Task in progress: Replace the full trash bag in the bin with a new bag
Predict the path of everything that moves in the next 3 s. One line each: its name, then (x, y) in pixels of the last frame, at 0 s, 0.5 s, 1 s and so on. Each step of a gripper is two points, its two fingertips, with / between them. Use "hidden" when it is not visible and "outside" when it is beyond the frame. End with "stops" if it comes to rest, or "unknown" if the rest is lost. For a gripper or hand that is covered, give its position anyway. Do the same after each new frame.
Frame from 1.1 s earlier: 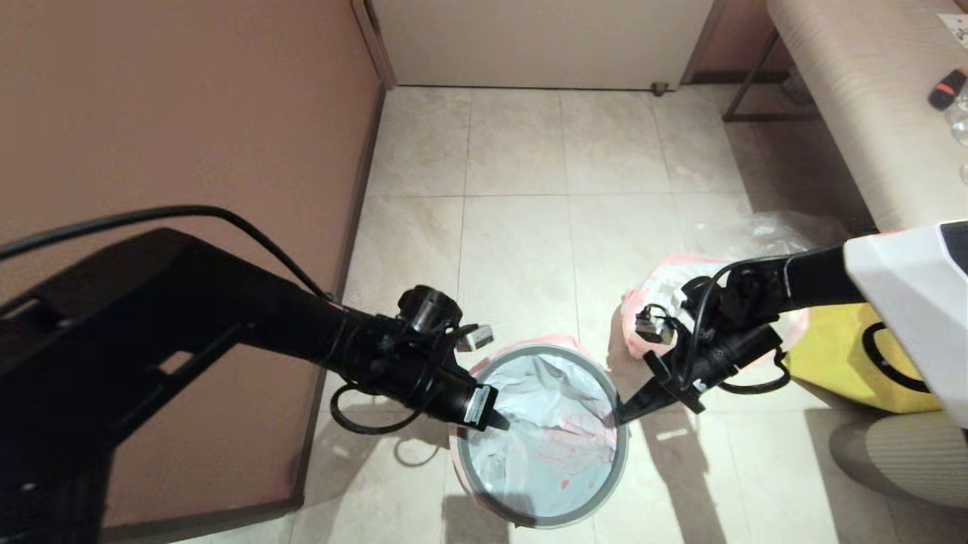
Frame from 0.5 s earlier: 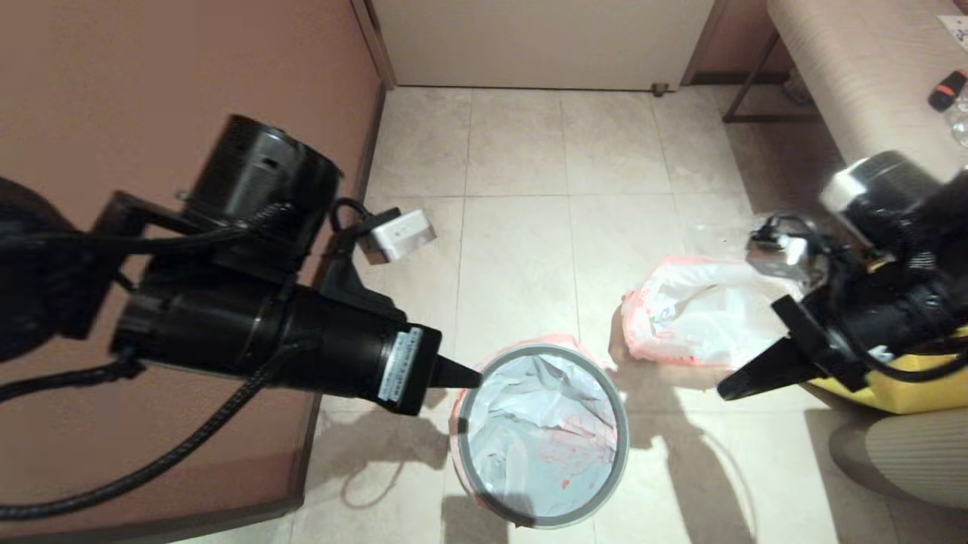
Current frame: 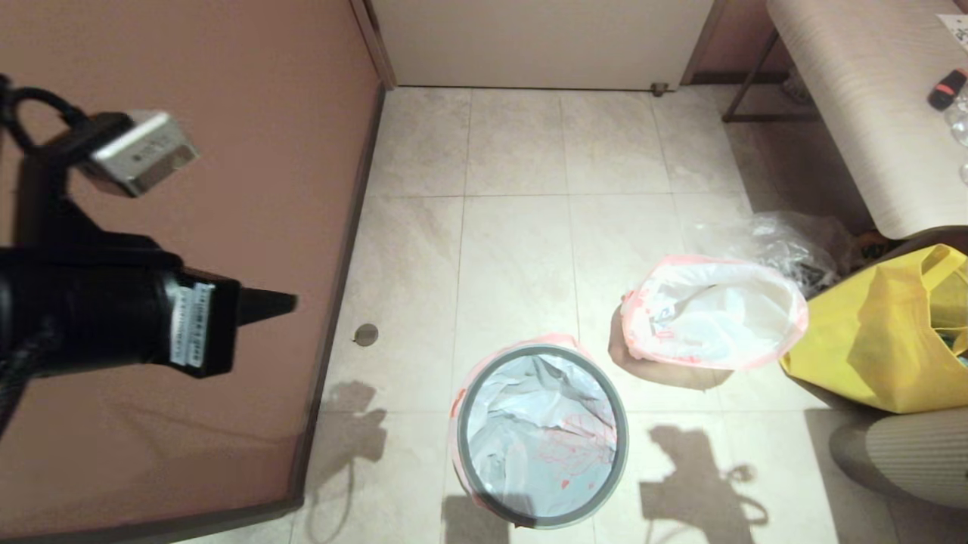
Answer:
robot's left gripper: (285, 302)/(287, 303) (23, 343)/(25, 343) outside outside outside stops

